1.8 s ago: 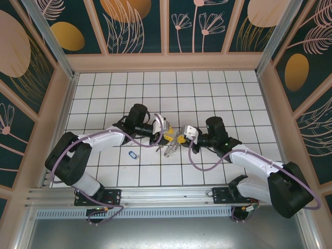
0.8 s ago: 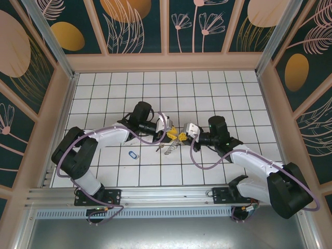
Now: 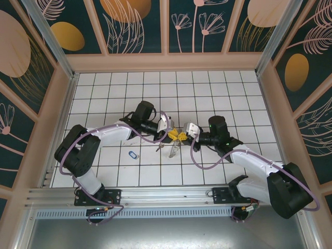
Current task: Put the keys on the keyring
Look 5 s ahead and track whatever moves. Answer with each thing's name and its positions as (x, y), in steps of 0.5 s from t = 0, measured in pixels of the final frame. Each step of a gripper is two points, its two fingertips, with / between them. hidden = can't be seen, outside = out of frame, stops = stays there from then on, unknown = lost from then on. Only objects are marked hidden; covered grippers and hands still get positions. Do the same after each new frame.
large metal keyring with small rings: (175, 144) (175, 144) (175, 144) (176, 144) (177, 144) (178, 145) (178, 145) (177, 144) (178, 142) (176, 136) (163, 124)
robot's left gripper: (177, 135)/(177, 139) (177, 137)/(177, 137) (178, 136)/(178, 136) (178, 136)/(178, 136) (178, 135)/(178, 137) (179, 134)/(179, 137) (179, 135)/(179, 136) (178, 135)/(178, 136) (176, 135)/(176, 135) (174, 126)/(174, 127) (152, 107)/(152, 107)
robot's right gripper: (179, 137)/(179, 137) (179, 137)/(179, 137) (180, 137)/(181, 135) (181, 136)/(181, 136) (181, 136)/(181, 135) (180, 135)/(181, 135) (181, 135)/(181, 135) (180, 135)/(180, 135) (182, 138)/(183, 134) (183, 134)/(185, 130) (173, 140)/(174, 137)

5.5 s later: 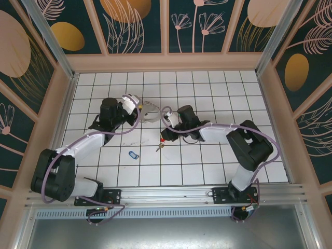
large metal keyring with small rings: (150, 112) (140, 109) (141, 110) (141, 111) (142, 112) (145, 115) (147, 115) (148, 116) (149, 117) (164, 132) (170, 141)
key with red tag: (162, 143) (162, 143) (162, 143) (162, 143) (162, 143) (165, 141) (168, 140) (170, 140) (175, 141) (188, 127) (189, 128)
robot's left gripper: (141, 106)/(141, 106) (133, 103)/(133, 104) (133, 103)/(133, 104) (134, 104)/(134, 104) (134, 104)/(135, 104) (138, 106)/(138, 106) (140, 108)/(140, 108) (141, 109)/(141, 109) (144, 111)/(144, 111) (161, 124)/(161, 124) (170, 131)/(170, 132)
robot's right gripper: (161, 135)/(163, 133) (162, 142)/(165, 141) (163, 142)/(164, 142) (161, 142)/(163, 141) (160, 142)/(161, 141) (164, 141)/(165, 141) (170, 140)/(171, 140) (170, 141)/(171, 141) (173, 138)/(173, 138) (186, 123)/(186, 123) (188, 125)/(189, 125)

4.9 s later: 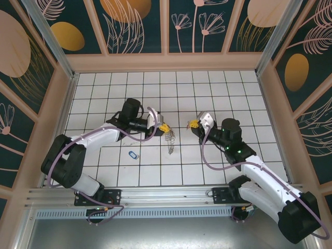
key with red tag: (190, 127) (182, 134) (180, 135) (179, 137) (177, 137) (177, 136) (177, 134) (178, 133) stops
robot's left gripper: (168, 130)/(168, 130) (171, 136)/(171, 136) (172, 136)/(172, 136) (172, 136)/(172, 136) (172, 136)/(172, 136) (172, 135)/(172, 135) (173, 133)/(173, 133) stops
robot's right gripper: (190, 123)/(190, 123) (181, 134)/(181, 133) (178, 138)/(178, 138) (176, 137)/(176, 137) (176, 136)/(176, 136) (175, 134)/(175, 134) (176, 132)/(176, 131) (178, 131)/(178, 131) (176, 130)/(176, 129) stops

